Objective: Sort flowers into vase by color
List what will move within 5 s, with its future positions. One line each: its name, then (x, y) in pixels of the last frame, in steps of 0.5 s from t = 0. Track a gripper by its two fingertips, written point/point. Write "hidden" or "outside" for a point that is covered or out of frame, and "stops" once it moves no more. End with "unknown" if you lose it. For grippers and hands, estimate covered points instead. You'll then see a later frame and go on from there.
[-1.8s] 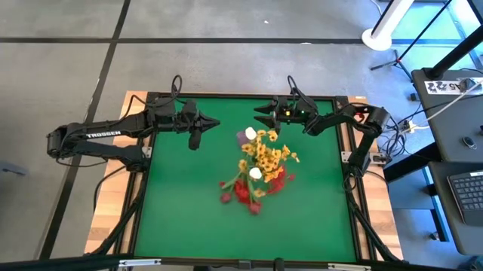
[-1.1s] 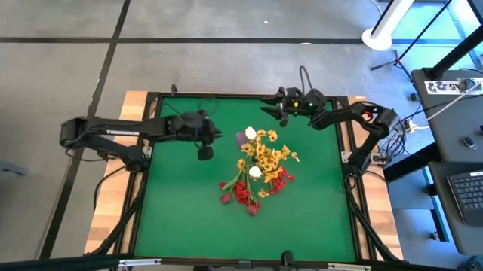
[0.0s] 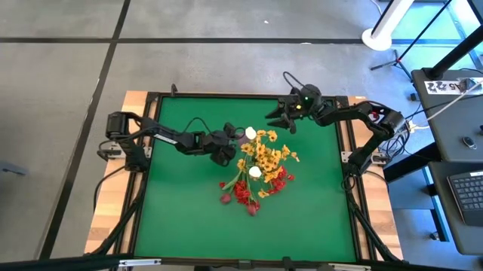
red flower bunch: (242, 181) (242, 181) (242, 181) (242, 182) (242, 182) (242, 183) (245, 183) (248, 183) (252, 182) (252, 183) (242, 183)
dark red tulip: (232, 182) (232, 182) (232, 182) (232, 182) (232, 183) (231, 183) (235, 183) (239, 183) (243, 183) (243, 184) (233, 183)
robot's right gripper: (268, 123)/(265, 117) (268, 134)/(267, 127) (263, 145)/(263, 137) (262, 150)/(262, 142) (254, 148)/(255, 140) (250, 151)/(250, 143) (250, 152)/(250, 145) (250, 152)/(250, 145) (250, 152)/(250, 145) (250, 153)/(250, 145) (247, 155)/(247, 147)

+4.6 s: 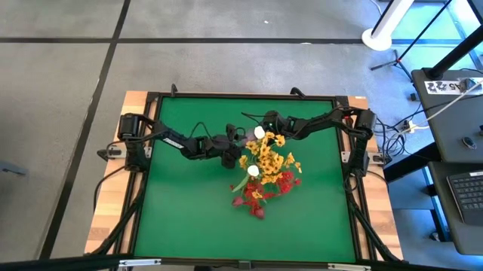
red flower bunch: (275, 172) (269, 173) (254, 176) (252, 177) (255, 181) stops
red flower bunch: (252, 184) (240, 183) (229, 177) (230, 175) (217, 180) stops
dark red tulip: (243, 184) (230, 183) (220, 175) (220, 172) (211, 170) (209, 169) (209, 168) stops
dark red tulip: (257, 194) (251, 193) (236, 193) (232, 190) (225, 192) stops
yellow and white flower bouquet: (267, 160) (264, 163) (252, 161) stops
robot's left gripper: (247, 139)/(246, 148) (245, 135)/(244, 146) (244, 136)/(245, 145) (243, 138)/(244, 145) (238, 142)/(238, 146) (237, 144)/(237, 145) (236, 143)/(236, 144) stops
robot's right gripper: (250, 153)/(250, 145) (246, 156)/(245, 148) (246, 157)/(245, 149) (249, 158)/(248, 150) (254, 153)/(253, 145) (261, 148)/(261, 140) (257, 145)/(255, 136) (260, 145)/(258, 136) (261, 143)/(258, 134) (271, 135)/(271, 126) (281, 128)/(281, 126)

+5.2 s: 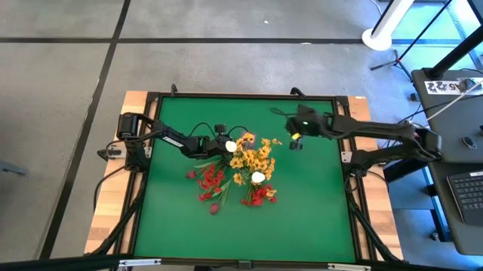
red flower bunch: (256, 183) (256, 183) (256, 183) (256, 183) (256, 183) (256, 182) (254, 181) (250, 181) (246, 181) stops
dark red tulip: (208, 165) (208, 165) (208, 165) (207, 164) (205, 160) (204, 159) (204, 160) (204, 163) (204, 166) (201, 164) (198, 161)
yellow and white flower bouquet: (252, 161) (252, 161) (252, 161) (252, 161) (253, 160) (252, 158) (250, 157) (246, 156) (241, 155) stops
robot's left gripper: (234, 141)/(234, 144) (234, 141)/(234, 144) (234, 141)/(234, 144) (234, 140)/(235, 144) (232, 134)/(232, 137) (238, 137)/(238, 140) (238, 137)/(238, 140) (236, 134)/(236, 137) (233, 139)/(233, 142) (228, 131)/(229, 141) (221, 125)/(224, 136)
robot's right gripper: (285, 128)/(286, 126) (281, 139)/(281, 138) (276, 149)/(277, 134) (264, 152)/(263, 136) (256, 149)/(255, 135) (254, 145)/(253, 131) (248, 147)/(246, 134) stops

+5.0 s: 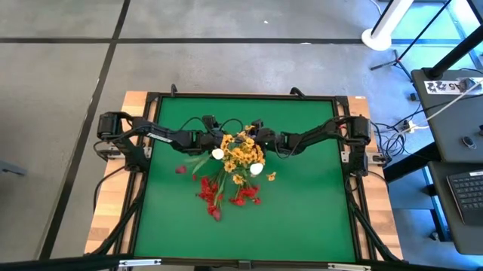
purple glass vase: (245, 140) (250, 142) (260, 139) (273, 131) (285, 119) (297, 108) (291, 110) (291, 117) (294, 120) (292, 116) (291, 112)
red flower bunch: (245, 182) (245, 184) (247, 180) (250, 164) (249, 137) (248, 111) (239, 104) (244, 97) (260, 96) stops
robot's left gripper: (221, 125)/(224, 136) (216, 117)/(220, 128) (214, 114)/(218, 125) (213, 114)/(218, 125) (213, 114)/(218, 125) (210, 109)/(215, 120) (205, 104)/(213, 116) (207, 103)/(215, 115) (209, 102)/(217, 113) (218, 99)/(225, 111) (225, 94)/(228, 108)
robot's right gripper: (248, 144)/(247, 135) (251, 143)/(250, 134) (263, 141)/(262, 132) (277, 129)/(279, 120) (291, 115)/(295, 106) (295, 113)/(301, 104) (287, 113)/(293, 105) (286, 119)/(291, 112) (290, 123)/(293, 115) (291, 122)/(293, 115) (288, 114)/(291, 106)

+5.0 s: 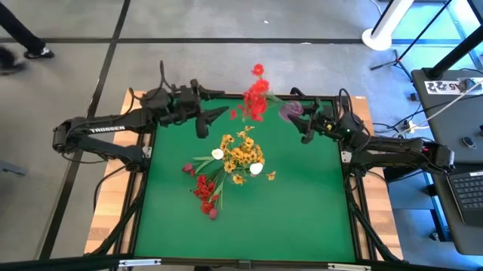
purple glass vase: (291, 112) (281, 107) (271, 106) (270, 108) (266, 109) (262, 113) (260, 116) stops
red flower bunch: (261, 99) (280, 118) (317, 118) (325, 110) (319, 109) (315, 111) (313, 115) (309, 117) (309, 116) (310, 114) (309, 100)
robot's left gripper: (225, 94)/(228, 108) (246, 97)/(248, 111) (248, 99)/(249, 113) (247, 100)/(249, 115) (262, 101)/(263, 115) (271, 101)/(272, 115) (275, 106)/(276, 121) (276, 104)/(277, 118) (276, 106)/(277, 115) (275, 111)/(275, 117) (275, 112)/(275, 112)
robot's right gripper: (288, 114)/(291, 106) (276, 110)/(278, 102) (268, 108)/(271, 101) (268, 110)/(270, 103) (264, 110)/(266, 102) (259, 117)/(261, 109) (255, 122)/(257, 113) stops

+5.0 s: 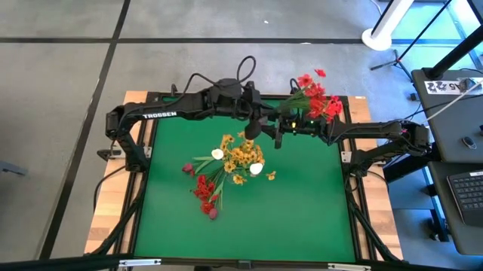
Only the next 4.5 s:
purple glass vase: (260, 118) (261, 116) (261, 115) (261, 115) (262, 112) (270, 112) (282, 125) (276, 128) (271, 128) (270, 131)
red flower bunch: (309, 100) (307, 92) (299, 84) (289, 83) (290, 87) (290, 86) (293, 90) (277, 91) (267, 87) (266, 96)
robot's left gripper: (275, 112)/(275, 112) (272, 107)/(272, 107) (272, 106)/(272, 107) (263, 105)/(264, 107) (257, 102)/(259, 111) (222, 87)/(226, 97) (222, 100)/(225, 108) stops
robot's right gripper: (255, 125)/(257, 116) (256, 120)/(258, 110) (258, 117)/(259, 107) (258, 117)/(259, 107) (258, 115)/(260, 106) (268, 111)/(271, 103) (280, 126)/(285, 121) (273, 130)/(278, 125) (267, 130)/(272, 125) (267, 138)/(272, 132)

